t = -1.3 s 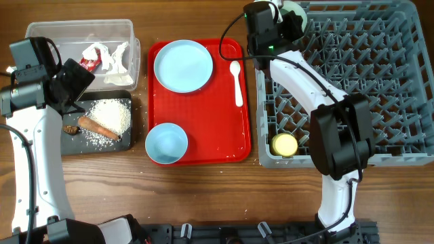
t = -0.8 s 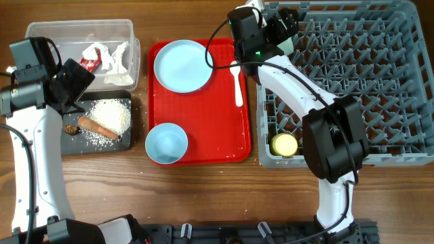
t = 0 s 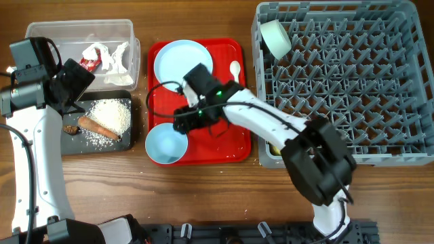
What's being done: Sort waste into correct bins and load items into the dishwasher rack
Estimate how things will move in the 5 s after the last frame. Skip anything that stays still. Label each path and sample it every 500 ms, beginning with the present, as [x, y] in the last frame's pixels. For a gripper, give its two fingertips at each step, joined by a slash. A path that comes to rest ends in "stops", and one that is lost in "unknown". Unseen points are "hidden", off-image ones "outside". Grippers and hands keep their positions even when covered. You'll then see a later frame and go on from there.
light blue bowl: [166, 143] [209, 108] [251, 72] [291, 47] [314, 61] [302, 66] [304, 69] [294, 74] [284, 85] [277, 96] [277, 96]
robot's right gripper: [176, 124]/[195, 119] [184, 129]/[184, 129] [221, 94]/[221, 94] [328, 45]/[328, 45] [322, 53]/[322, 53] [308, 57]/[308, 57] [309, 58]/[309, 58] [292, 61]/[292, 61] [273, 78]/[279, 64] [252, 72]/[272, 49] [180, 52]/[212, 37]

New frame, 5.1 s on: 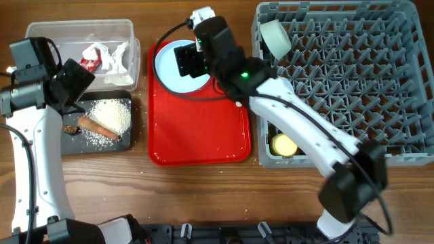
light blue plate: [183, 66] [185, 68] [186, 70] [181, 84] [185, 95] [213, 85] [256, 70] [299, 55] [330, 43] [320, 48] [317, 46]
robot's right gripper: [178, 53]/[208, 45] [196, 76]/[216, 79] [205, 81]/[212, 82] [208, 95]/[208, 95] [213, 100]/[213, 100] [243, 72]/[243, 72] [321, 33]/[322, 33] [361, 26]/[361, 26] [354, 35]/[354, 35] [336, 36]/[339, 36] [307, 38]/[330, 36]

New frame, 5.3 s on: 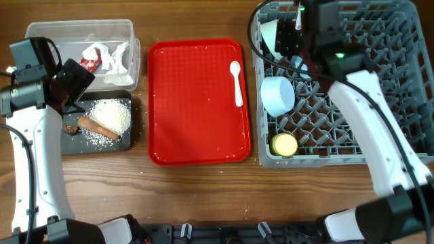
white plastic spoon: [237, 83] [237, 83] [237, 83] [237, 83] [234, 85] [230, 91] [229, 96] [227, 86] [228, 71] [291, 37] [342, 44]
robot's right gripper: [277, 28]/[304, 27] [223, 63]/[239, 59] [229, 77]/[243, 72] [229, 81]/[241, 75] [227, 93]/[239, 87] [233, 100]/[236, 99] [234, 108]/[238, 106] [231, 94]/[235, 92] [228, 79]/[232, 77] [292, 50]/[297, 51] [349, 55]/[354, 58]

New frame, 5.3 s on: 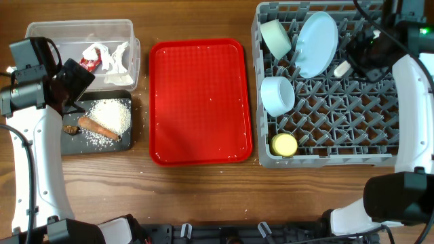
white plastic spoon: [363, 52] [342, 84] [328, 102] [327, 104] hidden [327, 104] stops
robot's right gripper: [348, 60]/[351, 64] [333, 90]/[335, 95] [324, 75]/[331, 99] [285, 69]/[311, 91] [259, 87]/[295, 88] [267, 65]/[304, 53] [312, 53]/[356, 42] [298, 117]/[336, 105] [298, 129]/[335, 119] stops

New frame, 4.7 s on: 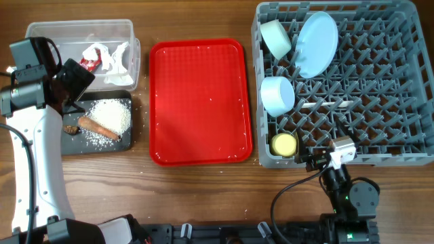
robot's left gripper: [59, 106]/[83, 77] [60, 103]/[84, 74] [101, 73]/[136, 62] [109, 118]/[142, 111] [103, 130]/[136, 123] stops

